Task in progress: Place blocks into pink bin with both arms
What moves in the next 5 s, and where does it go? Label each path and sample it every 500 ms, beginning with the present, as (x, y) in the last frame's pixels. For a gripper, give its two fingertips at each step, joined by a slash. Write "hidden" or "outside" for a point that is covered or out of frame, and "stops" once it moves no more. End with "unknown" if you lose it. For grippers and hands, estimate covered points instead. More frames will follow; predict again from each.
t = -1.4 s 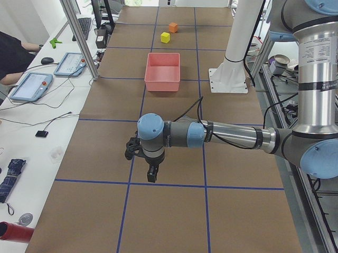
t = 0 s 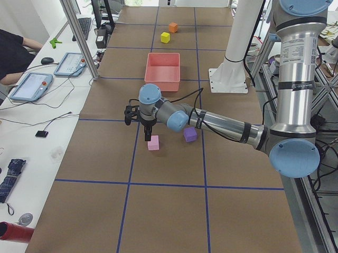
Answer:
pink cube: (153, 143) (153, 143) (153, 143) (153, 143) (153, 143) (153, 143) (153, 137) (153, 128) (149, 105) (150, 85) (153, 70)
robot's left gripper: (147, 139)/(148, 123) (152, 140)/(152, 126) (153, 144)/(153, 130) (153, 146)/(154, 133) (154, 146)/(154, 133) (154, 147)/(154, 134) (153, 146)/(153, 136) (154, 136)/(155, 128) (149, 109)/(149, 102) (147, 82)/(146, 76) (152, 62)/(150, 56)
robot's right gripper: (169, 5)/(169, 1) (169, 5)/(169, 2) (170, 6)/(170, 2) (170, 6)/(170, 3) (170, 6)/(170, 3) (170, 6)/(170, 3) (170, 7)/(170, 3) (169, 9)/(168, 6) (167, 14)/(166, 10) (163, 24)/(164, 20) (164, 29)/(166, 25)

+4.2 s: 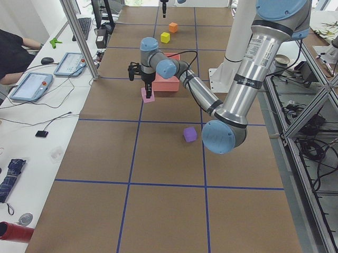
pink cube: (148, 95) (151, 80) (154, 65) (157, 53) (158, 56) (159, 59) (162, 65) (165, 73) (161, 74) stops
robot's left gripper: (148, 99)/(148, 92) (148, 73)/(146, 67) (155, 59)/(153, 53) (159, 56)/(157, 50) (160, 58)/(158, 53) (161, 62)/(158, 57) (161, 62)/(159, 56) (162, 62)/(158, 53) stops
robot's right gripper: (165, 17)/(165, 13) (163, 26)/(165, 22) (164, 31)/(166, 27) (163, 35)/(165, 31) (163, 37)/(165, 32) (163, 36)/(165, 31) (164, 35)/(166, 30) (165, 36)/(167, 31) (166, 39)/(168, 34) (166, 39)/(168, 35) (167, 37)/(167, 37)

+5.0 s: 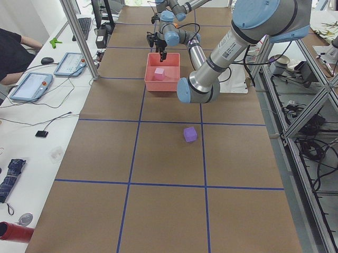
yellow cube: hidden hidden hidden hidden hidden hidden hidden hidden (154, 32) (158, 40) (161, 46)
robot's left gripper: (161, 62)/(157, 53) (161, 62)/(157, 53) (160, 62)/(156, 53) (160, 62)/(156, 53) (160, 62)/(156, 53) (160, 61)/(156, 52) (154, 68)/(152, 58) (153, 96)/(154, 86) (164, 116)/(163, 105) (173, 125)/(169, 114) (185, 130)/(181, 120)
robot's right gripper: (167, 37)/(167, 37) (167, 38)/(168, 35) (167, 38)/(169, 33) (170, 40)/(172, 35) (173, 42)/(174, 37) (173, 41)/(174, 38) (168, 35)/(169, 33) (159, 29)/(160, 27) (157, 34)/(158, 32) (160, 43)/(161, 40) (163, 49)/(163, 46)

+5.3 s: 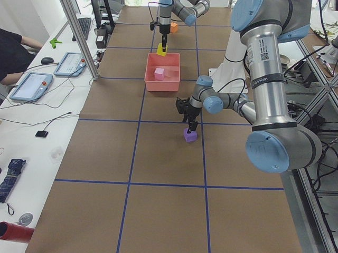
purple cube: (190, 134) (190, 134) (190, 134) (190, 135) (188, 131) (181, 121) (174, 103) (165, 74) (163, 66) stops
yellow cube: (162, 50) (163, 51) (163, 52) (167, 59) (171, 68) stops
robot's left gripper: (188, 133)/(184, 122) (191, 135)/(187, 125) (193, 137)/(189, 127) (194, 138)/(190, 128) (192, 135)/(190, 129) (185, 123)/(182, 116) (171, 97)/(169, 91) (167, 73)/(164, 67) (168, 67)/(166, 61) (170, 69)/(167, 64) (167, 67)/(165, 62)
robot's right gripper: (164, 52)/(165, 49) (166, 54)/(166, 50) (166, 54)/(166, 51) (166, 55)/(167, 51) (165, 51)/(165, 47) (157, 39)/(159, 35) (155, 31)/(156, 27) (157, 26)/(156, 21) (162, 22)/(158, 17) (166, 21)/(161, 16) (169, 21)/(164, 17)

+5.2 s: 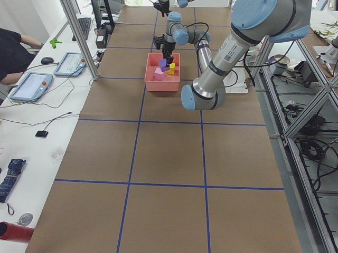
purple cube: (164, 65) (167, 79) (166, 81) stops
robot's right gripper: (170, 21)/(164, 17) (173, 21)/(166, 18) (174, 25)/(168, 22) (174, 25)/(168, 23) (175, 25)/(169, 22) (176, 25)/(170, 22) (176, 26)/(170, 24) (176, 26)/(170, 24) (177, 26)/(171, 24) stops

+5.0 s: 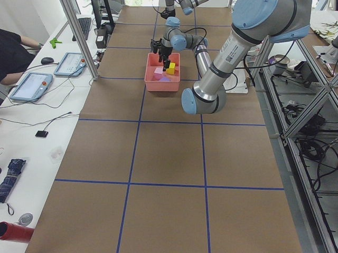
orange cube: hidden hidden (155, 13) (156, 22) (158, 35) (159, 48) (161, 61) (161, 66) stops
robot's left gripper: (164, 71)/(160, 63) (163, 69)/(159, 61) (153, 75)/(152, 66) (143, 92)/(145, 83) (138, 109)/(143, 100) (138, 120)/(143, 110) (139, 121)/(144, 111) (137, 127)/(142, 116) (126, 141)/(132, 127) (126, 163)/(133, 146) (140, 178)/(145, 160)
robot's right gripper: (177, 29)/(172, 26) (173, 25)/(170, 23) (161, 15)/(159, 12) (155, 20)/(154, 18) (159, 36)/(160, 34) (165, 52)/(165, 49) (162, 57)/(162, 53) (156, 49)/(157, 45) (151, 29)/(151, 24) (157, 14)/(155, 9) (162, 12)/(162, 7)

